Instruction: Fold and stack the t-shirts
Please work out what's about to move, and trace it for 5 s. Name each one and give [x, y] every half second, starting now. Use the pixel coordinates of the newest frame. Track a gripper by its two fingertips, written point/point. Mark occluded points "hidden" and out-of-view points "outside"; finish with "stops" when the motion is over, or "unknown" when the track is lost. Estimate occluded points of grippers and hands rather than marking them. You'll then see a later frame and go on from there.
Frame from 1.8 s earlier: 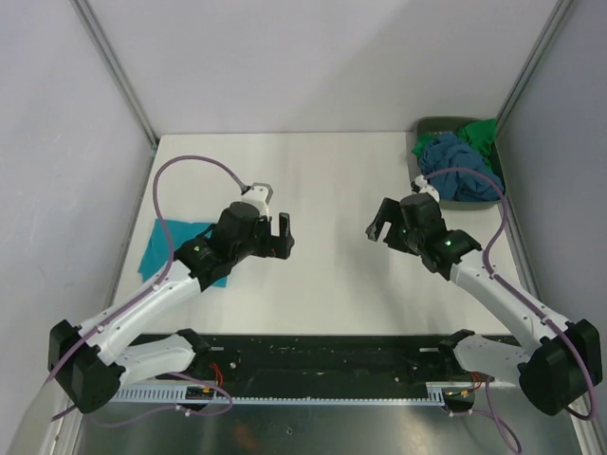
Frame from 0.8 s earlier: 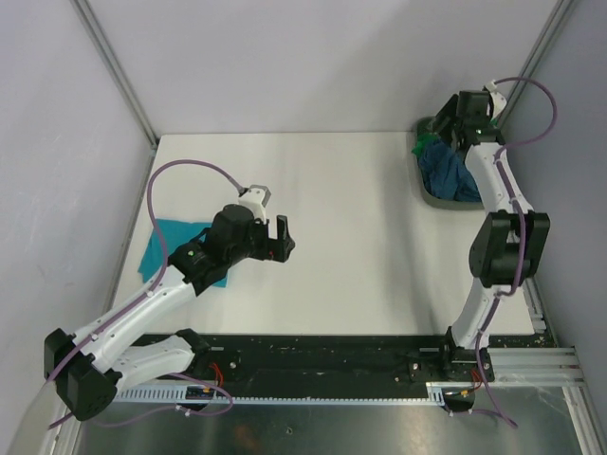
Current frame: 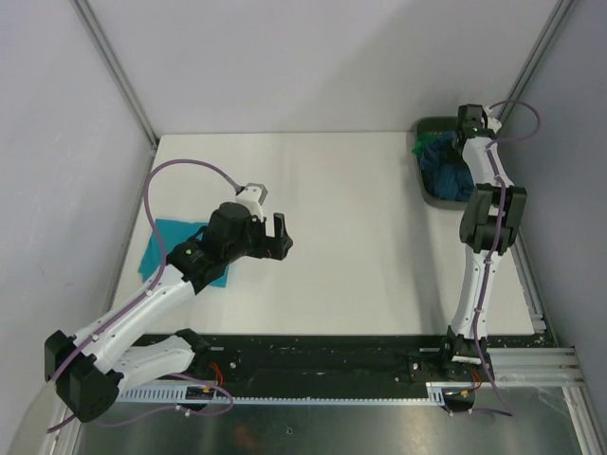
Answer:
dark blue t-shirt: [457, 171] [464, 156] [468, 131] [426, 158] [384, 187] [345, 212] [345, 212] [349, 212] [360, 209] [369, 198] [370, 192]
robot's left gripper: [260, 235]/[290, 240] [260, 236]/[290, 240] [258, 235]/[288, 240] [257, 235]/[288, 240] [258, 235]/[288, 240] [267, 242]/[295, 247] [269, 261]/[296, 263] [271, 267]/[299, 265] [299, 246]/[320, 243] [310, 241]/[330, 239] [293, 237]/[315, 234]
robot's right gripper: [457, 165]/[457, 166] [485, 125]/[485, 125] [486, 90]/[487, 91] [462, 41]/[463, 41] [368, 146]/[392, 157] [367, 191]/[395, 200] [356, 235]/[376, 238] [368, 229]/[368, 229] [379, 183]/[379, 183] [387, 146]/[387, 146] [389, 139]/[389, 139]

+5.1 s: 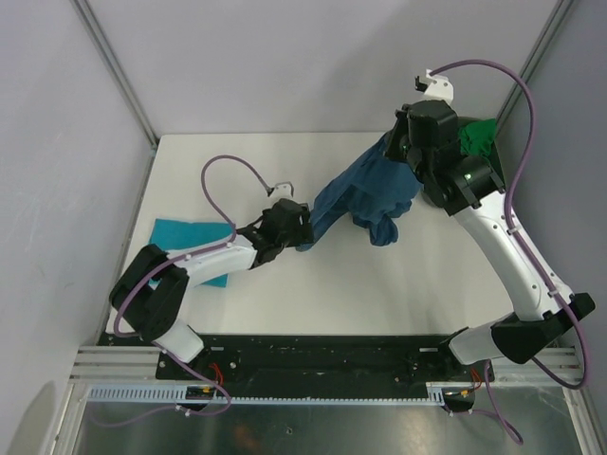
dark blue t-shirt: [370, 191] [371, 190] [373, 188] [349, 180] [326, 195] [320, 199] [318, 110] [309, 168] [309, 214] stops
folded teal t-shirt: [187, 252] [187, 252] [187, 252] [187, 252] [187, 252] [187, 252] [187, 252] [187, 252] [187, 252] [185, 252] [174, 254]
robot's left gripper: [290, 233]/[312, 230] [308, 234]/[327, 235] [314, 242]/[321, 242] [268, 161]/[268, 161] [235, 149]/[235, 149] [235, 174]/[235, 174] [211, 42]/[211, 42] [222, 193]/[222, 193] [231, 257]/[231, 257] [235, 250]/[235, 250] [210, 257]/[210, 257]
robot's right gripper: [390, 136]/[390, 136] [391, 131]/[391, 131] [393, 128]/[393, 128] [416, 115]/[416, 115] [426, 126]/[426, 126] [394, 168]/[394, 168] [412, 45]/[412, 45] [391, 198]/[391, 198] [382, 241]/[401, 246] [373, 248]/[383, 251] [367, 259]/[376, 262]

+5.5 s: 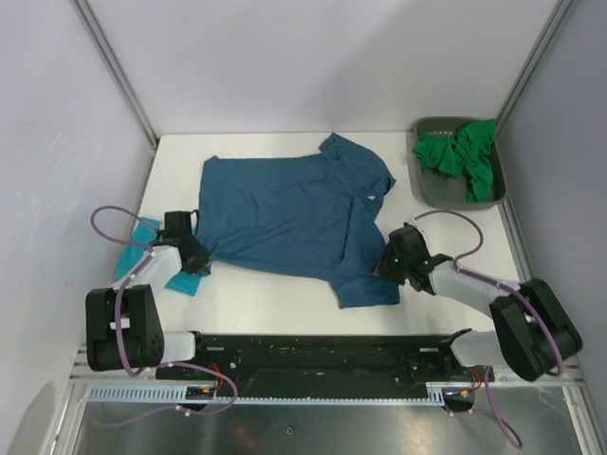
dark blue t-shirt: [302, 217] [308, 219] [310, 220] [310, 220] [310, 220] [323, 222] [328, 229] stops
robot's left gripper: [206, 265]/[206, 265] [226, 263]/[226, 263] [221, 263]/[221, 263] [221, 262]/[221, 262] [221, 262]/[221, 262] [224, 267]/[224, 267] [221, 277]/[221, 277] [210, 260]/[227, 249] [227, 208]/[236, 202] [240, 194]/[244, 190] [243, 189]/[247, 186]
robot's right gripper: [373, 271]/[379, 274] [393, 298]/[398, 301] [394, 264]/[401, 268] [404, 248]/[413, 253] [402, 246]/[408, 249] [430, 262]/[430, 262] [424, 295]/[425, 296] [419, 266]/[428, 274] [391, 195]/[398, 200] [375, 167]/[379, 170] [375, 166]/[379, 168]

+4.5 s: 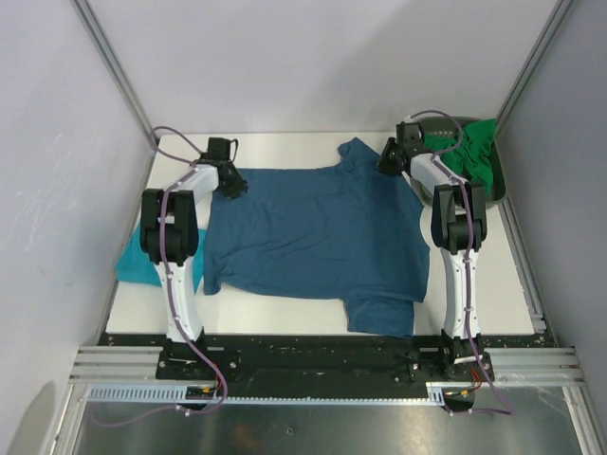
dark blue t-shirt: [326, 234] [326, 230] [328, 221] stops
folded teal t-shirt: [164, 256] [164, 256] [164, 256] [164, 256] [164, 256] [164, 256] [164, 256] [164, 256] [164, 256] [160, 264] [157, 272]
robot's left gripper: [240, 194]/[245, 191] [244, 188]/[247, 184] [247, 176]/[255, 167] [231, 182]/[244, 169] [180, 234]/[192, 218] [160, 268]/[169, 249] [153, 283]/[161, 264] [139, 292]/[144, 275] [140, 291]/[143, 279] [140, 287]/[140, 287] [132, 306]/[134, 295]
robot's right gripper: [375, 168]/[379, 170] [376, 165]/[379, 167] [389, 155]/[394, 158] [376, 152]/[385, 157] [364, 178]/[372, 183] [362, 226]/[371, 229] [360, 234]/[369, 237] [354, 236]/[362, 239] [350, 238]/[358, 241] [347, 240]/[355, 242] [345, 242]/[353, 244]

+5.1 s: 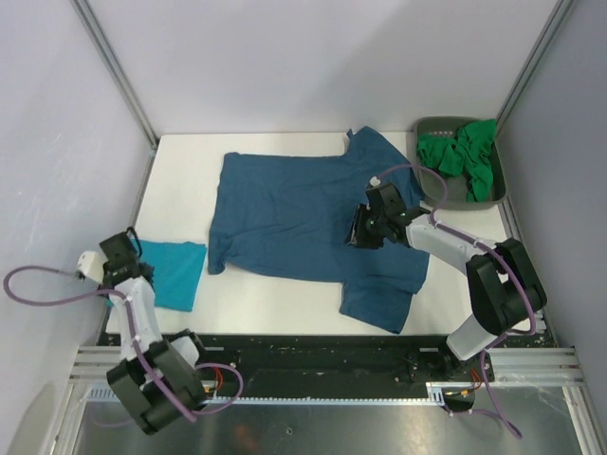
robot's left gripper: [134, 296]/[140, 280] [197, 269]/[205, 262] [202, 274]/[210, 268] [208, 269]/[211, 267] [201, 250]/[201, 250] [194, 246]/[194, 246] [193, 247]/[193, 247] [195, 248]/[195, 248] [195, 248]/[195, 248] [196, 260]/[196, 260] [205, 274]/[205, 274]
robot's right gripper: [346, 243]/[354, 245] [372, 253]/[379, 256] [381, 262]/[389, 266] [388, 263]/[396, 267] [412, 280]/[417, 284] [416, 291]/[422, 296] [400, 310]/[407, 315] [401, 312]/[408, 318] [400, 314]/[400, 314] [411, 306]/[411, 306] [422, 301]/[422, 301]

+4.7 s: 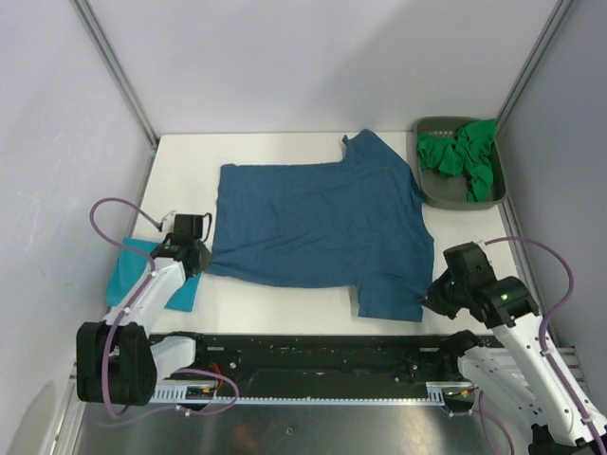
dark blue t-shirt: [330, 226] [328, 220] [325, 210] stops
robot's left gripper: [202, 263]/[202, 263] [206, 263]/[206, 263] [219, 223]/[219, 223] [215, 219]/[215, 219] [212, 219]/[212, 219] [205, 221]/[221, 212] [220, 227]/[237, 217] [225, 231]/[242, 222] stops
robot's right gripper: [420, 301]/[420, 301] [417, 285]/[417, 285] [392, 203]/[392, 203] [401, 194]/[401, 194] [407, 194]/[407, 194] [395, 190]/[410, 196] [384, 221]/[395, 226] [375, 227]/[386, 233] [372, 233]/[385, 239] [376, 236]/[376, 236] [363, 212]/[363, 212]

